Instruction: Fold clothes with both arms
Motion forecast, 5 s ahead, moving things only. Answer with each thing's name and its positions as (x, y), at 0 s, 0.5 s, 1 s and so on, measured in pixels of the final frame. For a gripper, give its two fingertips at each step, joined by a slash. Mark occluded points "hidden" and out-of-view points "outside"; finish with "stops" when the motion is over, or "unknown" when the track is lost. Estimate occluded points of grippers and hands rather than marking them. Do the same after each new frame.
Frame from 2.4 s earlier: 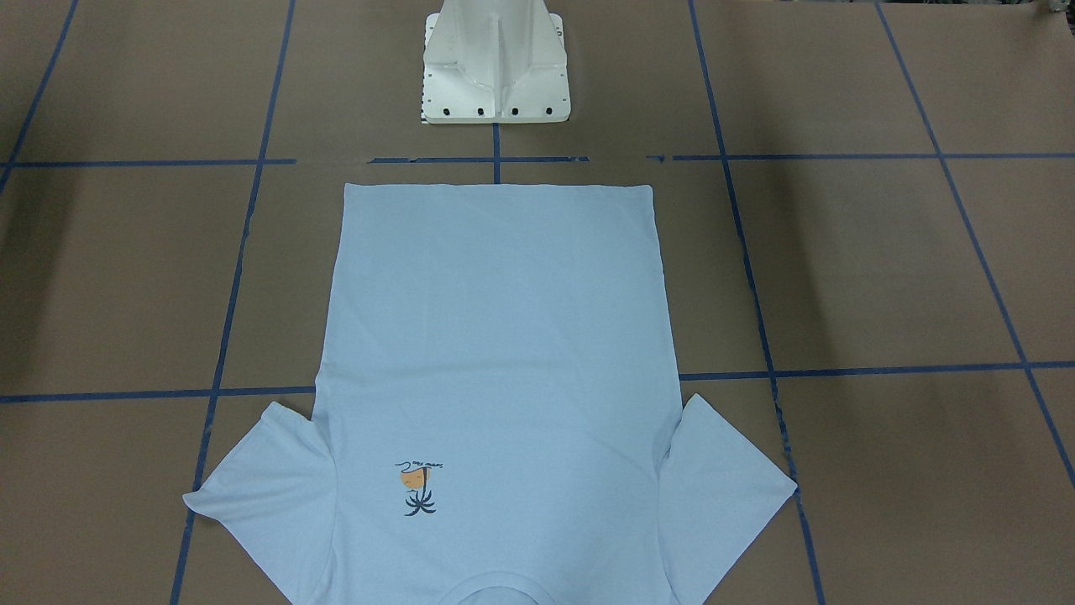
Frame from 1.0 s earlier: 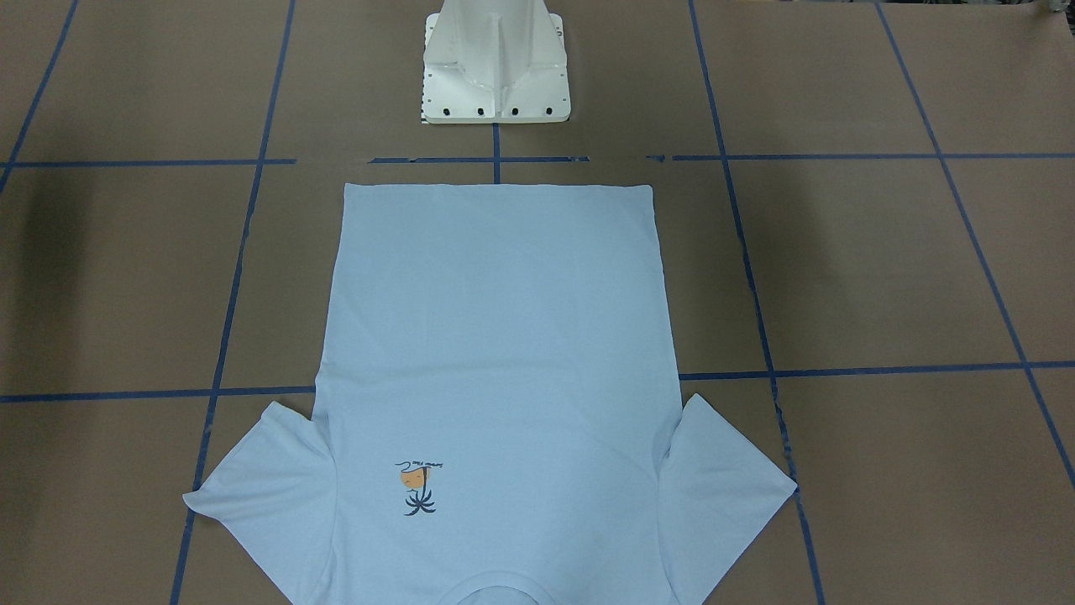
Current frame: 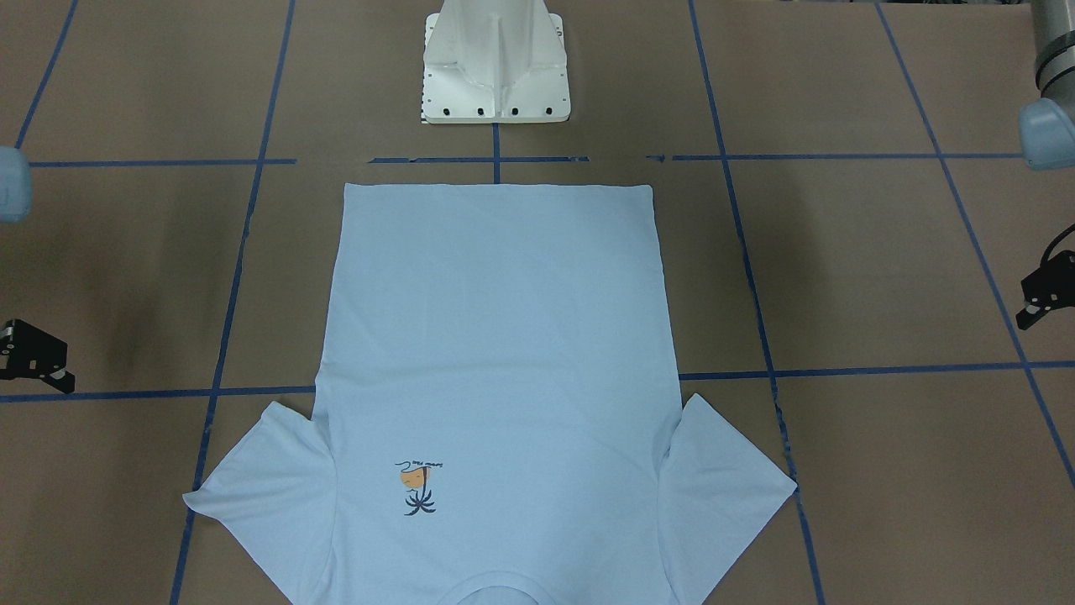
robot's right gripper: (69, 386)/outside (149, 456)/(76, 480) (207, 480)/(139, 499) (224, 492)/(160, 509) (227, 490)/(171, 505) (222, 495)/(185, 505) (212, 499)/(199, 503) (211, 500)/(210, 500) (251, 486)/(250, 487) (395, 469)/(394, 469) (388, 522)/(387, 522)

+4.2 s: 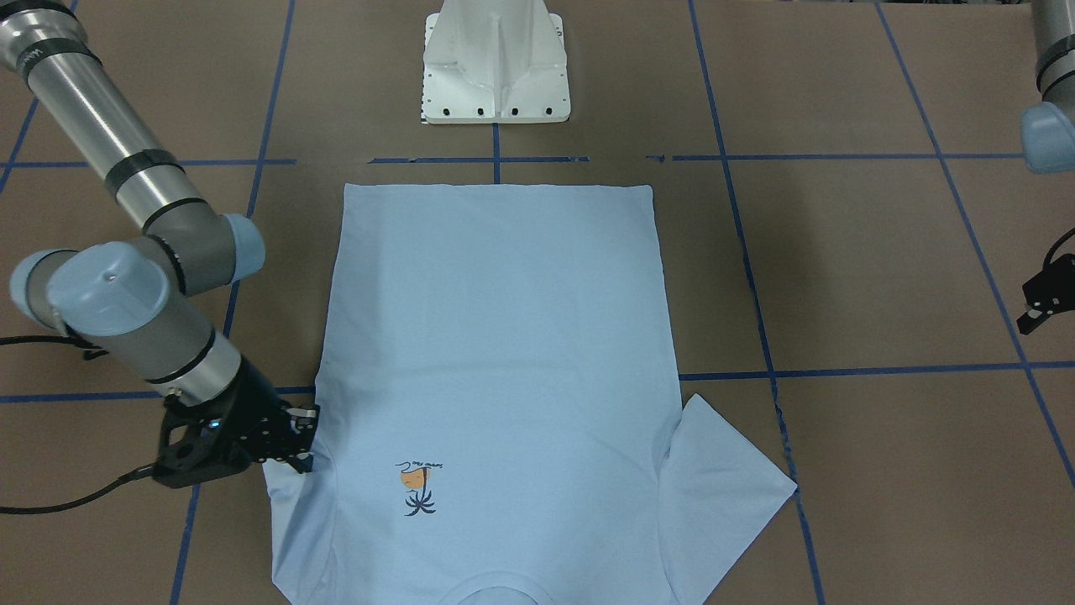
robot's right gripper: (307, 467)/(307, 467) (411, 490)/(410, 490) (379, 532)/(378, 532) (425, 526)/(403, 527) (463, 511)/(391, 515) (456, 467)/(385, 472) (442, 446)/(372, 456) (420, 438)/(352, 460) (402, 433)/(348, 465) (395, 432)/(362, 453) (399, 426)/(369, 446)

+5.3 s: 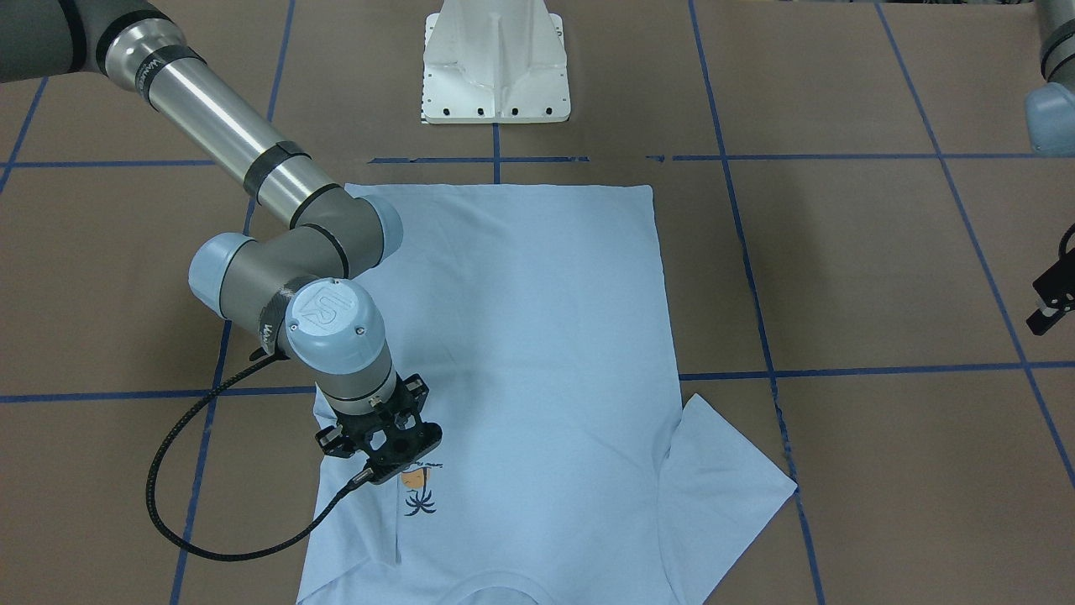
robot's left gripper: outside/(1035, 331) outside/(1041, 330) outside/(1042, 329) outside/(1046, 328) outside/(1047, 327) outside/(1047, 327) outside/(1047, 328) outside/(1044, 333) (1040, 393)/(963, 381) (886, 425)/(820, 419) (835, 470)/(771, 465)
robot's right gripper: (399, 428)/(370, 447) (407, 430)/(381, 447) (406, 428)/(384, 443) (398, 434)/(389, 440) (398, 437)/(396, 438) (410, 431)/(408, 432) (415, 416)/(398, 428) (425, 408)/(400, 425) (430, 405)/(368, 438) (350, 409)/(275, 434) (276, 406)/(190, 422)

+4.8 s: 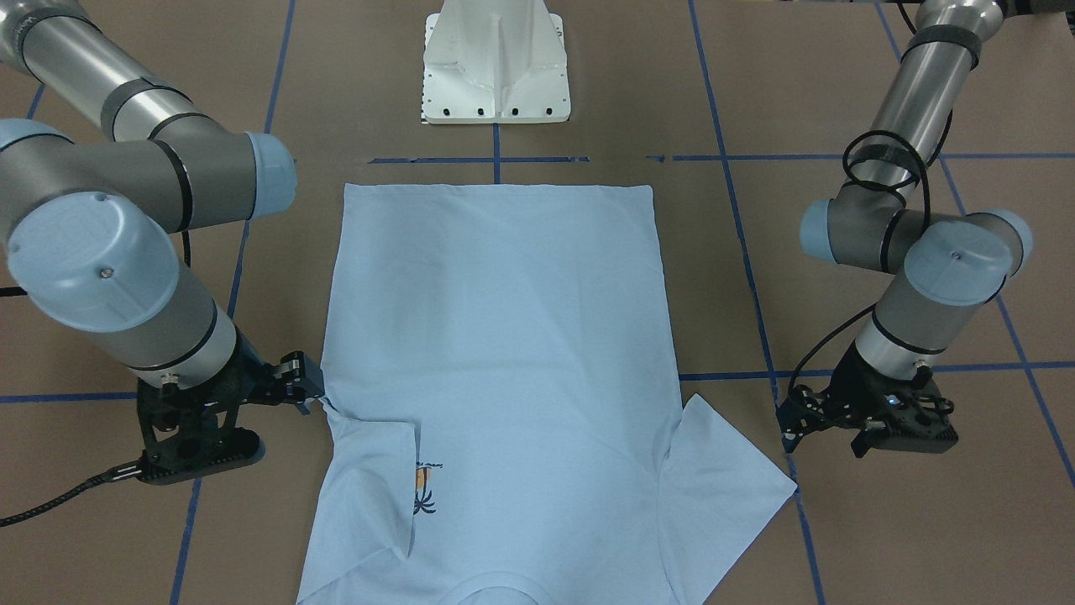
robot's left gripper: (853, 451)/(789, 446) (819, 483)/(756, 480) (811, 492)/(756, 490) (802, 494)/(767, 493) (792, 495)/(777, 494) (780, 495)/(778, 495) (731, 499)/(730, 499) (602, 491)/(600, 491) (582, 497)/(581, 497) (586, 500)/(563, 501) (609, 458)/(545, 454)
robot's right gripper: (307, 407)/(225, 426) (245, 411)/(155, 426) (230, 413)/(139, 428) (238, 411)/(147, 426) (253, 406)/(164, 422) (261, 402)/(174, 419) (264, 402)/(177, 419) (267, 401)/(182, 419) (279, 395)/(196, 411) (282, 392)/(200, 409) (267, 380)/(186, 395)

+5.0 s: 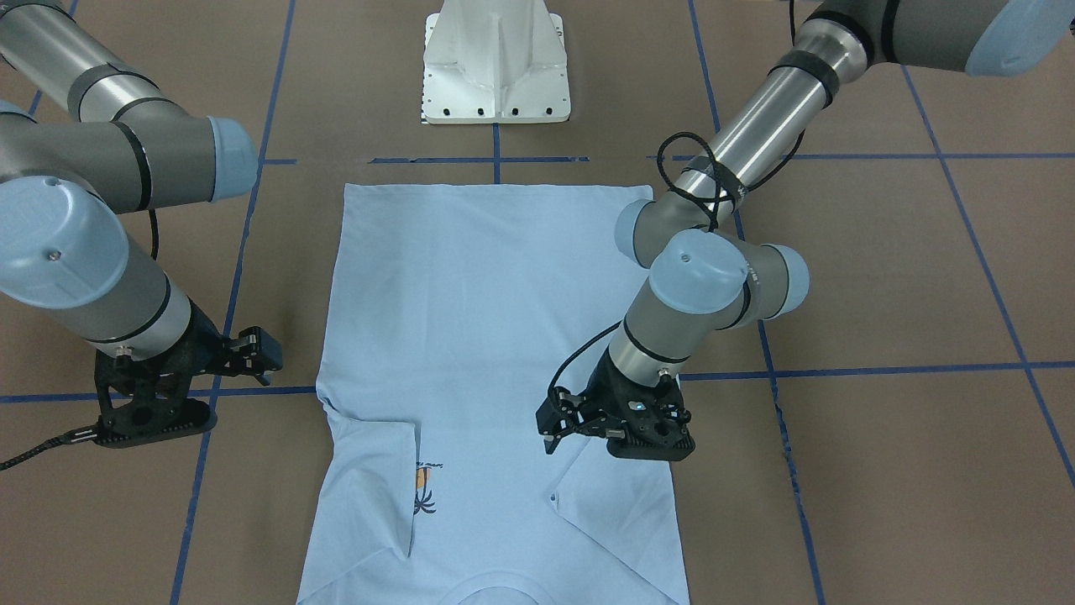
robot's left gripper: (612, 452)/(549, 448) (674, 375)/(614, 362) (709, 321)/(647, 305) (737, 288)/(675, 271) stops
robot's right gripper: (266, 377)/(185, 392) (299, 292)/(228, 296) (355, 201)/(296, 200) (377, 181)/(323, 179) (383, 188)/(331, 185) (378, 200)/(326, 196) (377, 203)/(328, 200) (380, 199)/(335, 196) (368, 199)/(352, 198) (372, 198)/(346, 197) (376, 199)/(334, 196)

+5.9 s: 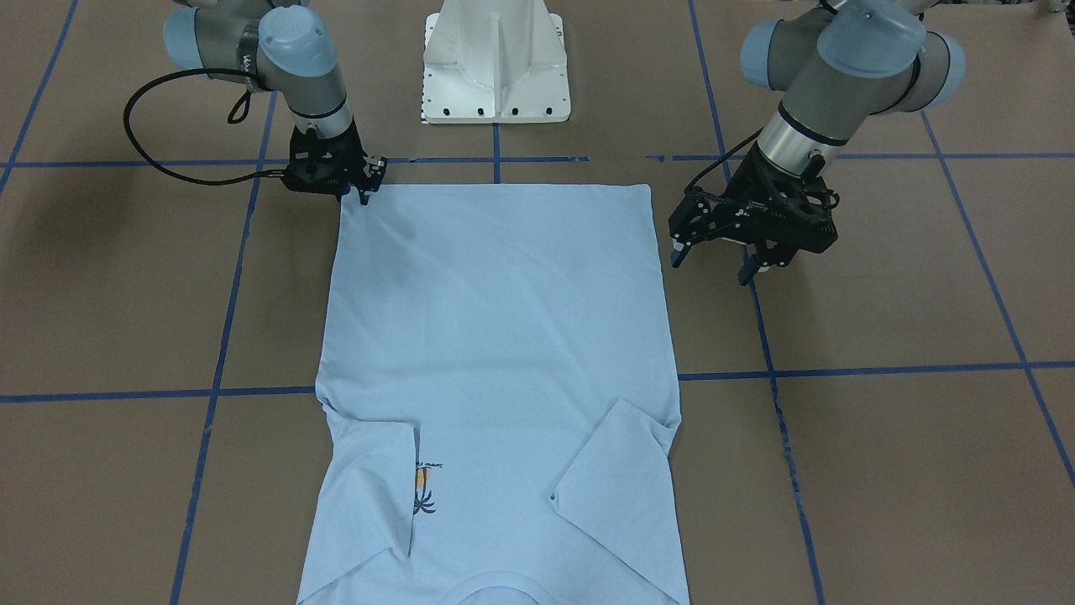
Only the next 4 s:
robot's left gripper: (737, 282)/(675, 266) (736, 283)/(674, 266) (736, 281)/(675, 265) (693, 226)/(637, 217) (634, 161)/(586, 167) (636, 163)/(589, 174) (649, 179)/(604, 191) (654, 188)/(613, 199) (650, 189)/(616, 199)
robot's right gripper: (365, 201)/(340, 199) (361, 196)/(352, 195) (361, 195)/(359, 195) (367, 189)/(365, 189) (365, 193)/(363, 193) stops

